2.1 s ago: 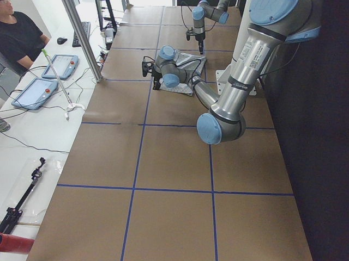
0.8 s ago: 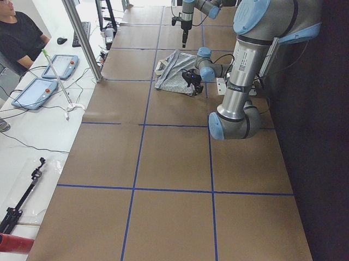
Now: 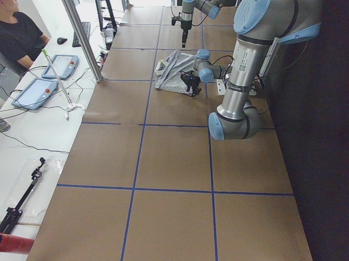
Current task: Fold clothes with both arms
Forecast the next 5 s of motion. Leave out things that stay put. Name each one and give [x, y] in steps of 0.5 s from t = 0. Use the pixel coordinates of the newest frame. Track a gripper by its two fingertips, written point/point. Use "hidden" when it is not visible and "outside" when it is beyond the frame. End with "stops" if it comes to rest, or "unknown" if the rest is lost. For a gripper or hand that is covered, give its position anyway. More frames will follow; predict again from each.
striped shirt: [179, 73] [179, 73] [176, 75] [172, 78] [168, 80] [164, 82] [162, 82] stops
robot's left gripper: [193, 97]/[188, 91] [190, 95]/[190, 94] [185, 93]/[185, 93] [169, 96]/[168, 96] [146, 96]/[146, 96] [130, 89]/[130, 89] [128, 90]/[128, 86] [125, 92]/[125, 81] [138, 91]/[138, 80] [149, 86]/[149, 74] [151, 89]/[151, 77]
robot's right gripper: [184, 48]/[185, 43] [184, 48]/[185, 43] [183, 48]/[184, 43] [183, 48]/[184, 43] [183, 48]/[184, 43] [183, 48]/[184, 43] [182, 48]/[183, 43] [179, 49]/[180, 44] [173, 59]/[174, 53] [179, 70]/[179, 61] [184, 74]/[183, 65]

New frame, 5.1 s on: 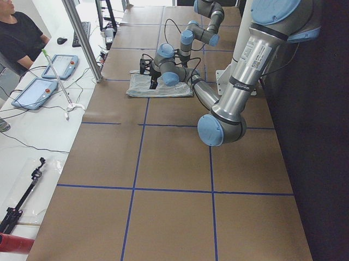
robot's right gripper: [184, 75]/[183, 66] [185, 75]/[183, 66] [186, 73]/[184, 64] [184, 68]/[182, 59] [183, 59]/[180, 50] [177, 66]/[174, 57] [178, 72]/[175, 63] [179, 72]/[176, 63] [179, 71]/[176, 62] [178, 67]/[175, 58] [177, 64]/[174, 55]

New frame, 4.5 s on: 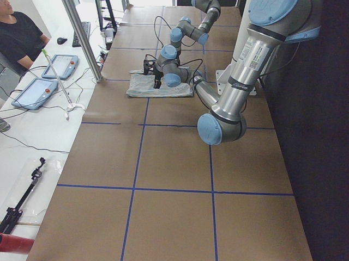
robot's right gripper: [178, 66]/[175, 57] [177, 64]/[174, 55] [173, 70]/[171, 61] [172, 73]/[169, 64] [172, 72]/[169, 63] [171, 70]/[168, 61] [171, 60]/[169, 51] [168, 66]/[165, 57] [163, 72]/[161, 63] stops

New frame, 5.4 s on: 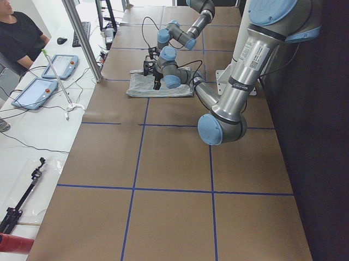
robot's left gripper: [155, 89]/[154, 77] [154, 88]/[154, 76] [154, 87]/[154, 75] [152, 87]/[153, 75] [151, 87]/[152, 74] [151, 87]/[151, 74] [151, 87]/[151, 75] [151, 87]/[151, 74] [160, 90]/[158, 78] [179, 93]/[173, 84] [191, 96]/[184, 88]
robot's right gripper: [164, 70]/[162, 61] [162, 62]/[160, 54] [157, 63]/[155, 54] [150, 70]/[148, 60] [152, 73]/[149, 64] [152, 73]/[150, 64] [148, 66]/[145, 56] [143, 54]/[140, 45] [149, 55]/[147, 48] [160, 57]/[160, 50] [161, 57]/[161, 50]

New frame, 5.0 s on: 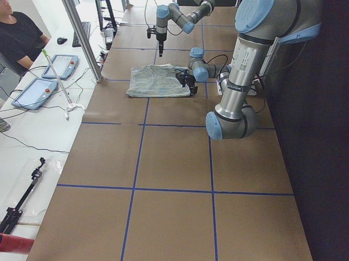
robot's left gripper: [190, 96]/[184, 88] [192, 98]/[185, 90] [192, 98]/[186, 91] [190, 95]/[188, 92] [188, 93]/[188, 92] [187, 91]/[187, 91] [187, 90]/[187, 89] stops
robot's right gripper: [161, 57]/[161, 50] [161, 57]/[161, 51] [161, 57]/[161, 51] [161, 57]/[161, 51] [161, 57]/[161, 51] [168, 63]/[170, 56] [176, 71]/[181, 64] [181, 73]/[186, 66] [182, 74]/[188, 68] [181, 77]/[189, 72] [181, 77]/[190, 72]

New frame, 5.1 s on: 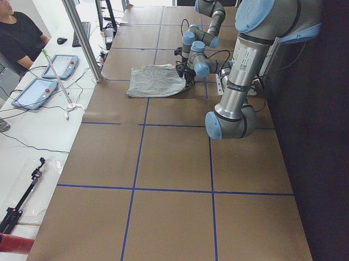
striped shirt: [159, 81] [159, 81] [159, 81] [159, 81] [159, 81] [159, 81] [159, 81] [159, 81] [160, 81] [164, 82] [167, 82]
robot's right gripper: [182, 77]/[190, 72] [184, 77]/[193, 71] [185, 77]/[193, 72] [184, 77]/[192, 72] [184, 77]/[192, 72] [184, 77]/[191, 72] [184, 77]/[190, 73] [184, 76]/[189, 74] [185, 75]/[186, 75] [184, 75]/[185, 74] [188, 72]/[188, 71]

